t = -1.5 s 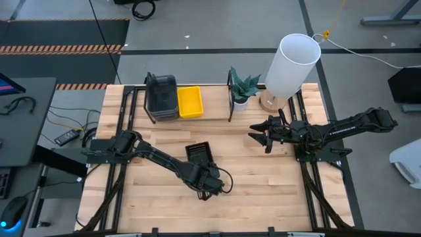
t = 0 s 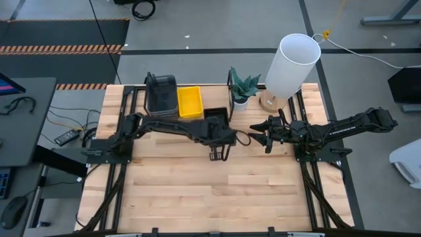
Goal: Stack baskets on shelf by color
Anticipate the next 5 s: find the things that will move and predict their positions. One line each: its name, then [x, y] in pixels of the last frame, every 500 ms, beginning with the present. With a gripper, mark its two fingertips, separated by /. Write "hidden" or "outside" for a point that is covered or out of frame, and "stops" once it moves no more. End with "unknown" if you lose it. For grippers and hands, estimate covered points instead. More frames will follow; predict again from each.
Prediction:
small black basket: [217, 124] [217, 115] [216, 108] [215, 105] [214, 104] stops
robot's left gripper: [218, 139]/[218, 139] [219, 128]/[219, 129] [219, 121]/[219, 121] [215, 117]/[215, 118] [215, 116]/[216, 118] [214, 112]/[214, 116] [214, 109]/[215, 114] [215, 107]/[216, 115] [194, 120]/[195, 125] [175, 124]/[176, 129] [167, 127]/[169, 132]

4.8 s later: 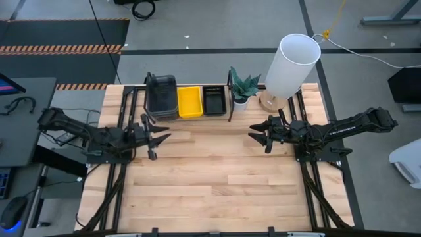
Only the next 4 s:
robot's left gripper: [170, 127]/[172, 133] [167, 128]/[168, 133] [167, 127]/[168, 133] [168, 129]/[169, 134] [165, 134]/[165, 140] [163, 146]/[162, 151] stops
robot's right gripper: [248, 134]/[250, 127] [251, 137]/[252, 130] [257, 140]/[258, 133] [262, 134]/[262, 127] stops

